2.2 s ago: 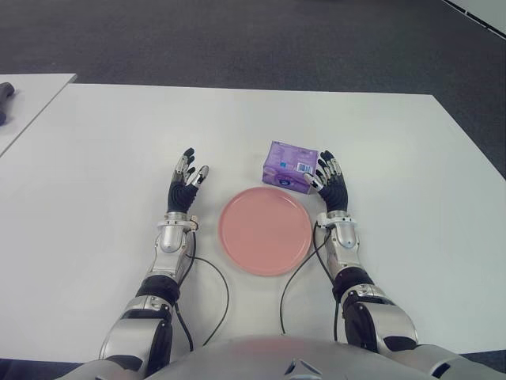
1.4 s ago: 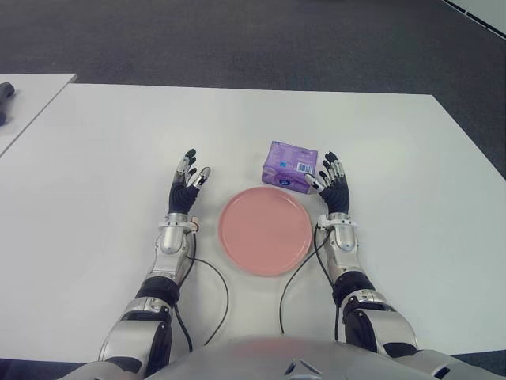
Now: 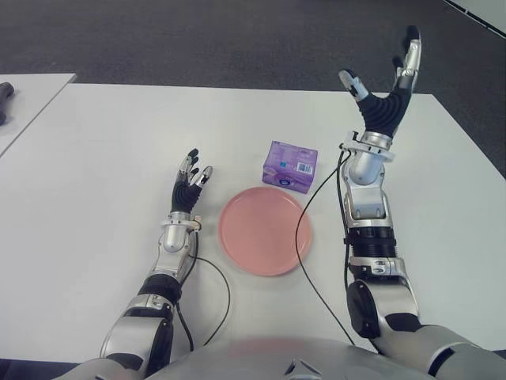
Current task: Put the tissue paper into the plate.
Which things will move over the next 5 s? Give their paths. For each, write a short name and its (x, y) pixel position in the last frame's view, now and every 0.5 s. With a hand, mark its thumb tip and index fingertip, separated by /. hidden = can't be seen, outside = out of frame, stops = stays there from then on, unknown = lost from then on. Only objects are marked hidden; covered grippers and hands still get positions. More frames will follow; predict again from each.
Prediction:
right robot hand: (342, 73)/(413, 27) (315, 64)/(372, 4) (261, 115)/(276, 59) (258, 140)/(260, 99) (260, 160)/(258, 124) (267, 155)/(267, 120) (274, 150)/(276, 116) (274, 153)/(275, 118) (275, 157)/(274, 120) (277, 165)/(273, 128) (278, 173)/(272, 136)

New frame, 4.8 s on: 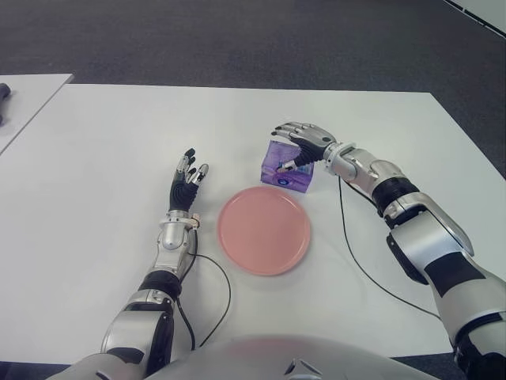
right robot hand: (277, 170)/(272, 133) (280, 177)/(273, 140) (281, 180)/(275, 143) (282, 182)/(276, 145) (284, 184)/(278, 147) (285, 188)/(279, 150) (285, 190)/(278, 151) (285, 190)/(277, 150) (285, 191)/(277, 150) (285, 190)/(280, 149) (283, 187)/(284, 148)

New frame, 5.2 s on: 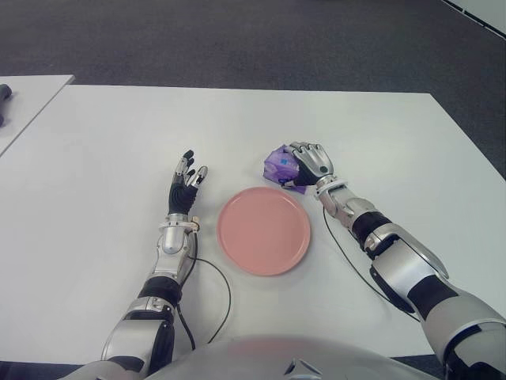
purple tissue pack: (290, 169) (291, 170) (290, 171) (289, 159) (285, 133) (280, 122) (270, 141) (262, 189) (265, 202) (267, 208) (268, 214)
right robot hand: (282, 185)/(285, 148) (282, 185)/(285, 149) (281, 187)/(285, 150) (279, 174)/(287, 136) (273, 150)/(290, 105) (267, 144)/(289, 89) (262, 166)/(274, 107) (259, 212)/(251, 159) (261, 222)/(253, 174) (262, 227)/(253, 182) (263, 233)/(254, 189)

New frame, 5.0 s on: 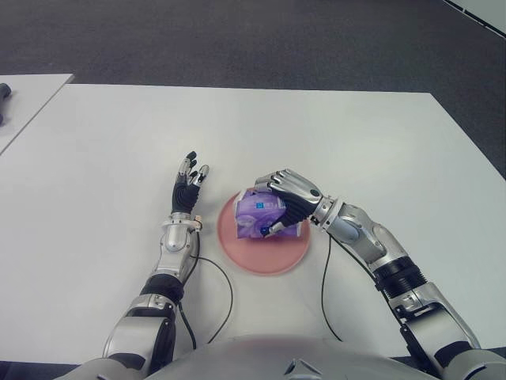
purple tissue pack: (268, 214) (274, 224) stops
right robot hand: (263, 233)/(254, 189) (271, 248)/(243, 195) (270, 245)/(243, 192) (269, 242)/(244, 190) (267, 232)/(246, 178) (274, 194)/(262, 137) (301, 139)/(306, 86) (325, 128)/(344, 86) (332, 157)/(357, 122) (332, 168)/(359, 133) (325, 180)/(350, 146)

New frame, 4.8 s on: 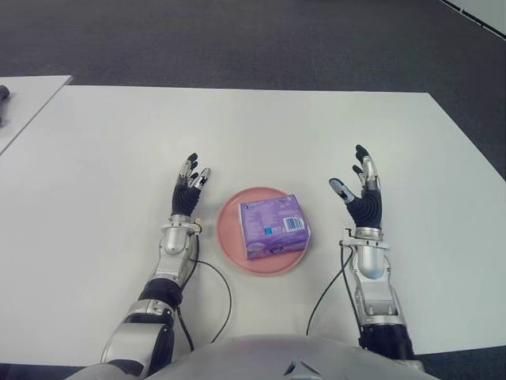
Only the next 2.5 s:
right robot hand: (330, 181)/(358, 146) (316, 179)/(338, 146) (315, 187)/(338, 165) (311, 185)/(332, 166) (312, 181)/(332, 163) (316, 176)/(336, 158)

